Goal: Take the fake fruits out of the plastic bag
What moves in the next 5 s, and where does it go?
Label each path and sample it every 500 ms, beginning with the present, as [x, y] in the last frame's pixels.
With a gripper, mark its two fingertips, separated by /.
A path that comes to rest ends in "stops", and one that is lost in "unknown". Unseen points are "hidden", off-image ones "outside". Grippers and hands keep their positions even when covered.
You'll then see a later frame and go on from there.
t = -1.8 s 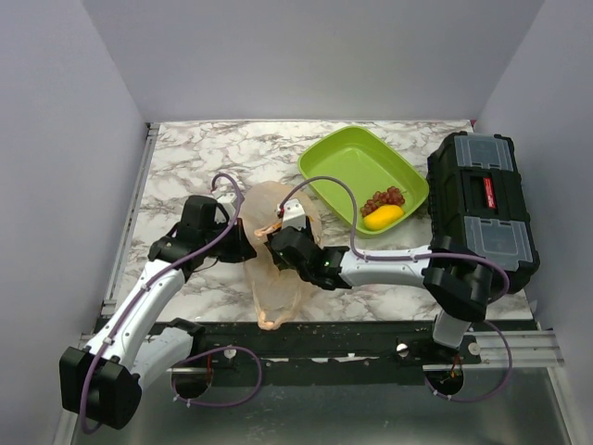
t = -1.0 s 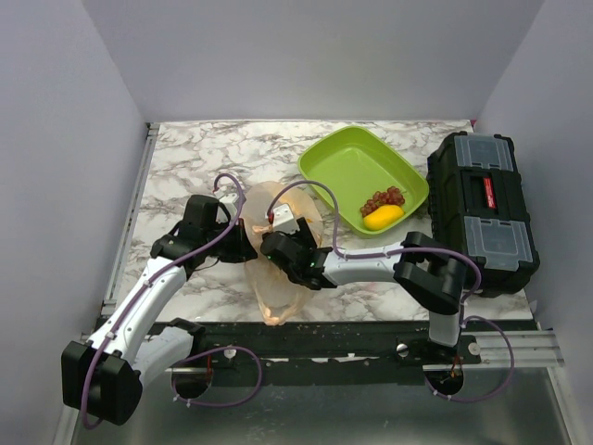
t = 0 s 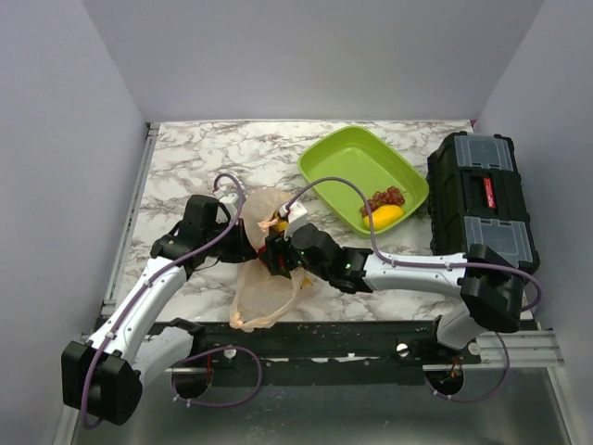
red apple: [270, 254] [275, 255] [280, 259] [284, 260] hidden hidden [277, 250] [271, 253] [267, 247] [293, 204] [355, 171]
robot's right gripper: [261, 255]/[280, 244] [269, 253]/[288, 243] [265, 253]/[290, 239] [260, 251]/[281, 240] [268, 250]/[291, 240] [272, 250]/[291, 242] [269, 243]/[288, 235] [263, 248]/[280, 239] [259, 242]/[274, 230] [278, 199]/[297, 187] [355, 151]/[378, 153]

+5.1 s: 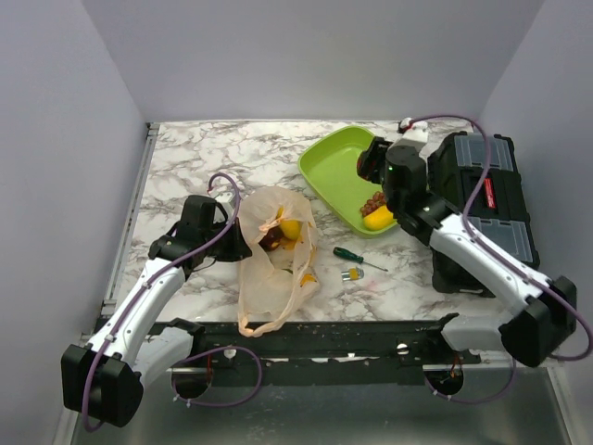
red apple: [370, 164] [352, 203] stops
robot's right gripper: [363, 155]/[384, 159] [346, 193]/[365, 193] [340, 195]/[365, 195] [344, 190]/[372, 192] [298, 256]/[315, 242] [258, 264]/[267, 255] [268, 246]/[281, 240] [257, 240]/[274, 232] [263, 236]/[282, 228] [253, 238]/[278, 227] [254, 236]/[275, 227]

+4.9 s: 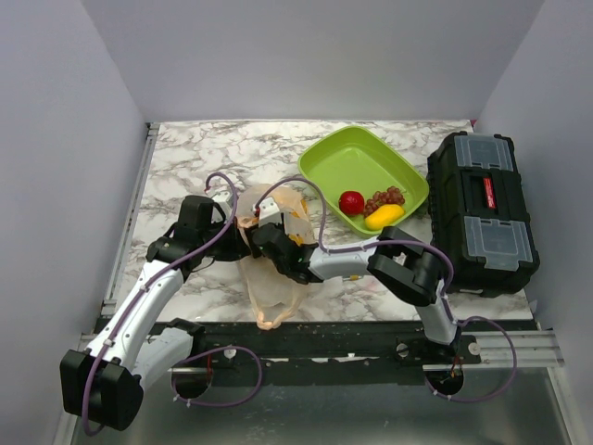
dark maroon fruit: hidden hidden hidden [263, 250] [280, 229] [322, 198] [365, 168] [368, 177] [366, 182] stops
robot's right gripper: [254, 237]/[274, 228] [258, 230]/[280, 221] [257, 254]/[275, 241] [263, 258]/[278, 244] [265, 244]/[279, 228] [324, 175]/[348, 172] [359, 167]/[379, 173] [362, 176]/[380, 183] [361, 182]/[379, 188] [361, 178]/[385, 185] [333, 219]/[356, 214]

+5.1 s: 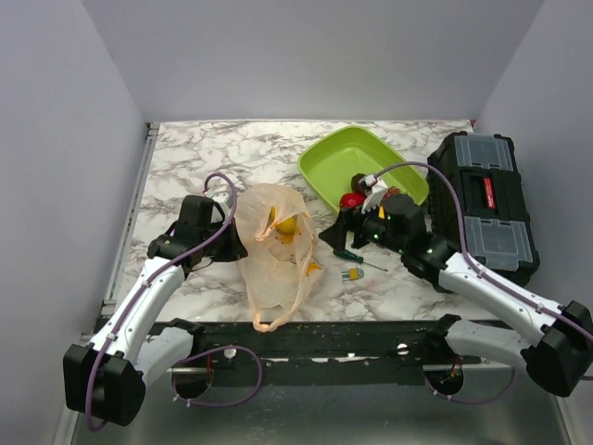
translucent plastic bag: [276, 252] [276, 252] [276, 252] [275, 252] [276, 248] [276, 245] [278, 243] [281, 247] [286, 252] [289, 249] [278, 230]
long yellow fruit: [284, 221] [284, 221] [284, 221] hidden hidden hidden [266, 224] [263, 231] [261, 236] [261, 228] [240, 202]
robot's right gripper: [320, 234]/[341, 224] [261, 268]/[278, 251] [260, 244]/[280, 233] [259, 229]/[278, 221] [265, 222]/[289, 213] [271, 216]/[287, 209] [270, 218]/[287, 211] [260, 248]/[274, 239] [264, 253]/[276, 240] [257, 244]/[268, 231] [237, 215]/[246, 204]

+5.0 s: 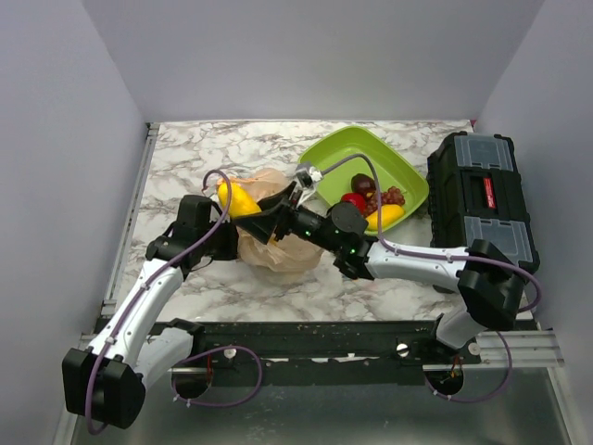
translucent plastic bag: [278, 230] [286, 238] [287, 245] [292, 245] [285, 241] [280, 250] [280, 250] [281, 249] [284, 246] [285, 243] [285, 240]
long yellow fruit: [240, 202] [262, 203] [282, 235] [282, 239] [283, 242] [282, 236] [278, 232] stops
robot's left gripper: [247, 249]/[247, 249] [243, 247]/[243, 247] [249, 250]/[249, 250] [257, 245]/[257, 245] [254, 234]/[254, 234] [237, 240]/[237, 240] [237, 239]/[237, 239] [240, 241]/[240, 241] stops
robot's right gripper: [236, 215]/[245, 204] [259, 221]/[275, 215] [279, 246]/[303, 237] [278, 239]/[306, 225] [274, 304]/[283, 294] [267, 283]/[276, 276] [255, 265]/[275, 250] [267, 252]/[282, 245] [283, 256]/[303, 248] [285, 254]/[303, 247] [281, 248]/[299, 240]

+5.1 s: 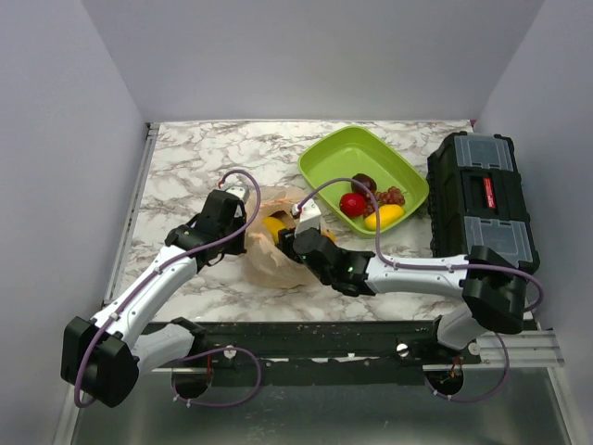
translucent plastic bag: [285, 239] [285, 241] [285, 242] [282, 248] [280, 255] [279, 257] [280, 255] [281, 253] [280, 253] stops
green fruit: hidden hidden hidden [293, 258] [292, 263] hidden hidden hidden hidden hidden [280, 260]
robot's right gripper: [278, 244]/[297, 237] [289, 245]/[307, 241] [277, 250]/[308, 239] [271, 314]/[281, 303] [263, 298]/[281, 282] [278, 261]/[286, 258] [289, 256]/[302, 252] [282, 263]/[304, 255] [283, 263]/[297, 257] [281, 250]/[297, 244] [276, 251]/[291, 244]

